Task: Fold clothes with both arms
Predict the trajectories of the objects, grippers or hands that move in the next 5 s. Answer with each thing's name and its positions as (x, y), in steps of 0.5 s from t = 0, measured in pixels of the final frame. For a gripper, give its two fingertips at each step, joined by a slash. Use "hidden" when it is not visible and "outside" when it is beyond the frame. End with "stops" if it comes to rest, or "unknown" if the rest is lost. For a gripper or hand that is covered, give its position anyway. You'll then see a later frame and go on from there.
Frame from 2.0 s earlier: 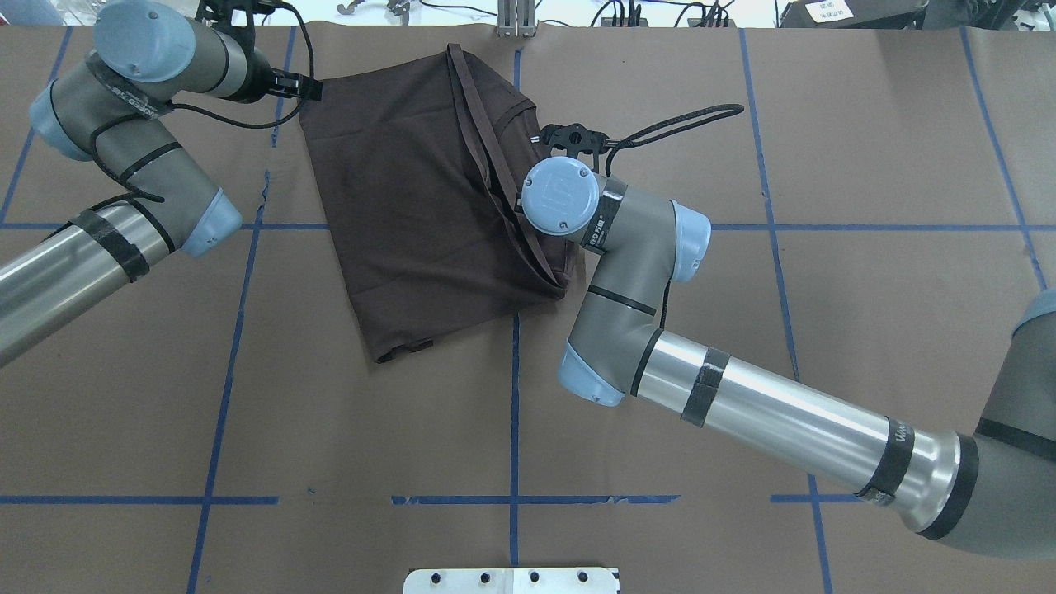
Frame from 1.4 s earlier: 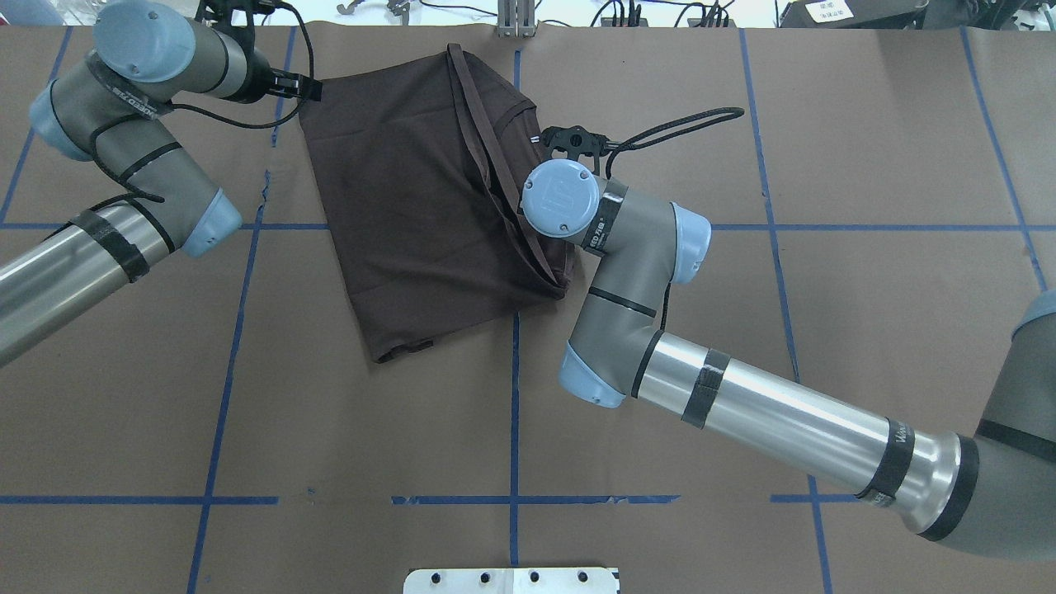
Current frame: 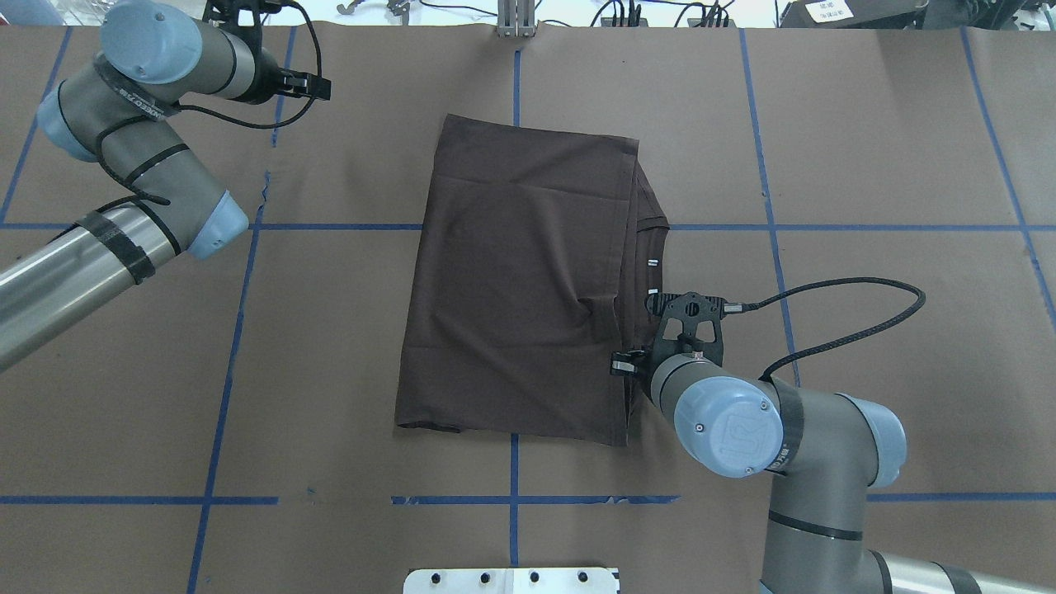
robot's left gripper: (270, 83)/(325, 92) (278, 85)/(333, 93) (306, 114)/(360, 118) (340, 219)/(392, 211) (381, 373)/(409, 358) (400, 428)/(426, 413) (417, 429)/(442, 414) (426, 425)/(441, 416) (440, 420)/(441, 419) (450, 418)/(451, 418) (453, 418)/(454, 417)
robot's right gripper: (644, 352)/(645, 352) (654, 355)/(655, 355) (648, 347)/(659, 346) (624, 342)/(679, 349) (615, 333)/(678, 353) (613, 333)/(675, 353) (613, 333)/(675, 353) (615, 333)/(677, 354) (614, 336)/(670, 359) (608, 375)/(658, 401) (617, 400)/(661, 421)

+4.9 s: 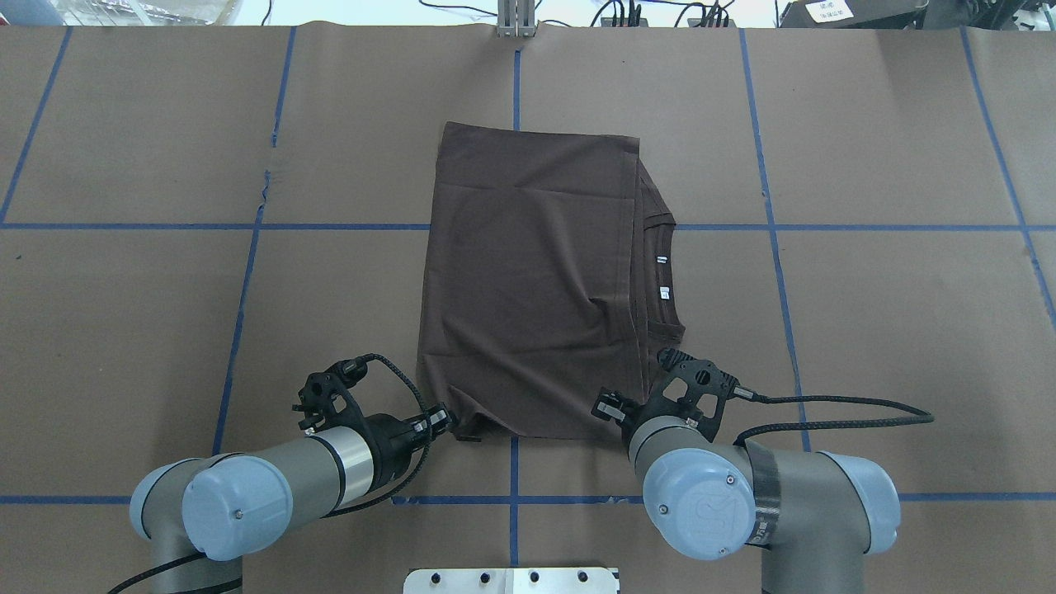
dark brown T-shirt: (538, 285) (538, 285) (538, 285) (538, 285) (538, 285) (539, 285) (536, 316) (531, 346) (530, 340) (530, 318) (530, 298)
robot's left gripper: (453, 418)/(454, 417) (453, 418)/(454, 417) (452, 418)/(453, 418) (452, 418)/(453, 418) (452, 418)/(453, 418) (452, 416)/(453, 416) (437, 415)/(438, 414) (417, 436)/(418, 435) (423, 320)/(425, 320) (421, 238)/(422, 237) (430, 221)/(431, 220)
robot's right gripper: (616, 399)/(661, 420) (620, 406)/(661, 425) (620, 409)/(659, 427) (617, 408)/(651, 424) (621, 411)/(637, 418) (623, 405)/(626, 407) (616, 408)/(619, 410) (628, 427)/(631, 429) (617, 328)/(620, 330) (603, 264)/(606, 266) (603, 247)/(606, 248)

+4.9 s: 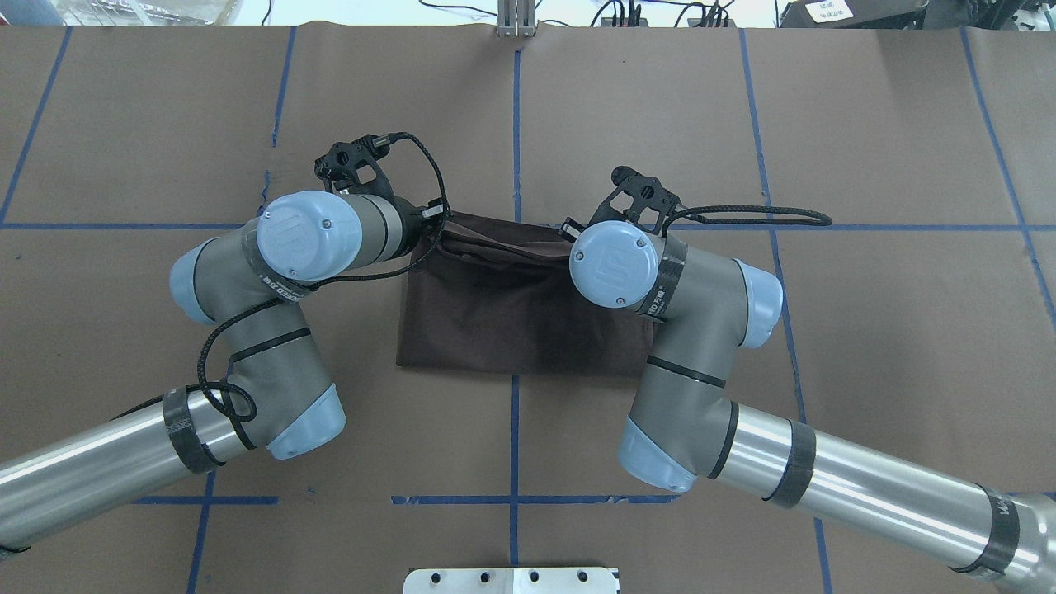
robot's left gripper: (429, 222)/(431, 221) (421, 223)/(429, 220) (376, 208)/(425, 203) (366, 208)/(422, 203) (365, 208)/(420, 203) (364, 208)/(420, 203) (377, 216)/(433, 209) (424, 255)/(456, 245) (438, 243)/(460, 230) (432, 222)/(455, 206) (436, 208)/(461, 191)
robot's right gripper: (602, 247)/(605, 249) (609, 246)/(614, 249) (539, 237)/(586, 252) (514, 267)/(573, 272) (528, 263)/(585, 265) (569, 194)/(625, 196) (584, 133)/(642, 140) (581, 131)/(639, 140) (587, 136)/(645, 145) stops

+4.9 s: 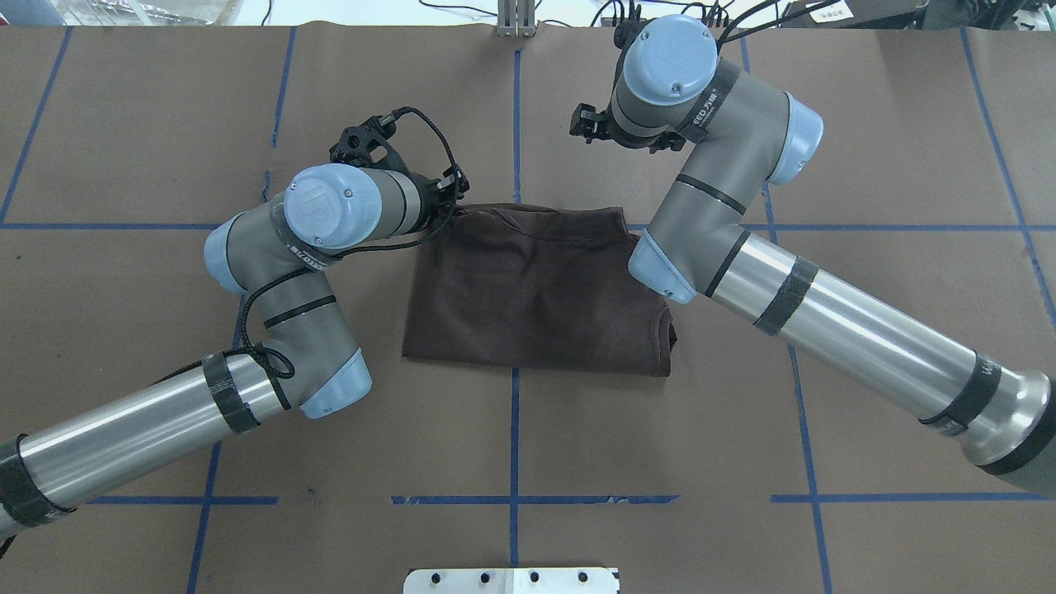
dark brown T-shirt: (533, 290) (533, 290) (533, 290) (522, 281) (497, 262) (485, 252) stops
robot's left gripper: (435, 208)/(460, 191) (436, 220)/(461, 203) (440, 223)/(463, 210) (442, 208)/(443, 208) (408, 172)/(409, 172) (393, 155)/(397, 154) (380, 177)/(431, 166) (384, 204)/(438, 196) (360, 180)/(413, 174) (328, 142)/(383, 139) (284, 113)/(344, 117)
robot's right gripper: (592, 139)/(650, 148) (595, 141)/(653, 150) (598, 142)/(656, 151) (598, 143)/(656, 151) (598, 142)/(656, 151) (597, 142)/(655, 151) (598, 142)/(655, 150) (598, 142)/(656, 150) (599, 142)/(656, 151) (599, 142)/(657, 151) (681, 119)/(741, 123)

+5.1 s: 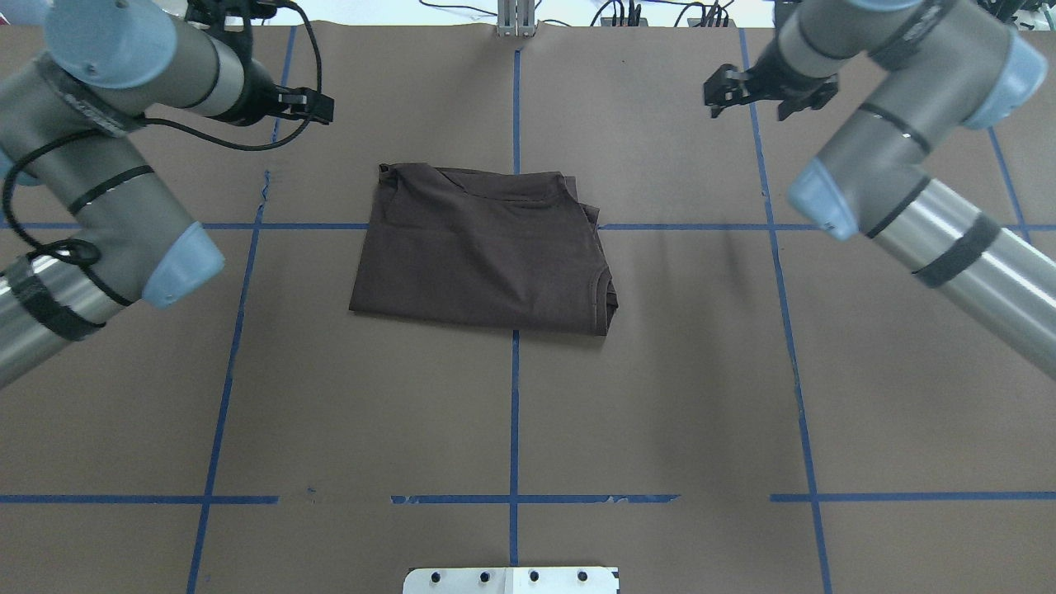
robot's left gripper: (264, 110)/(327, 116) (56, 97)/(129, 124) outside outside outside outside outside stops
robot's right gripper: (712, 115)/(774, 117) (973, 99)/(1043, 86) outside outside outside outside outside outside outside stops

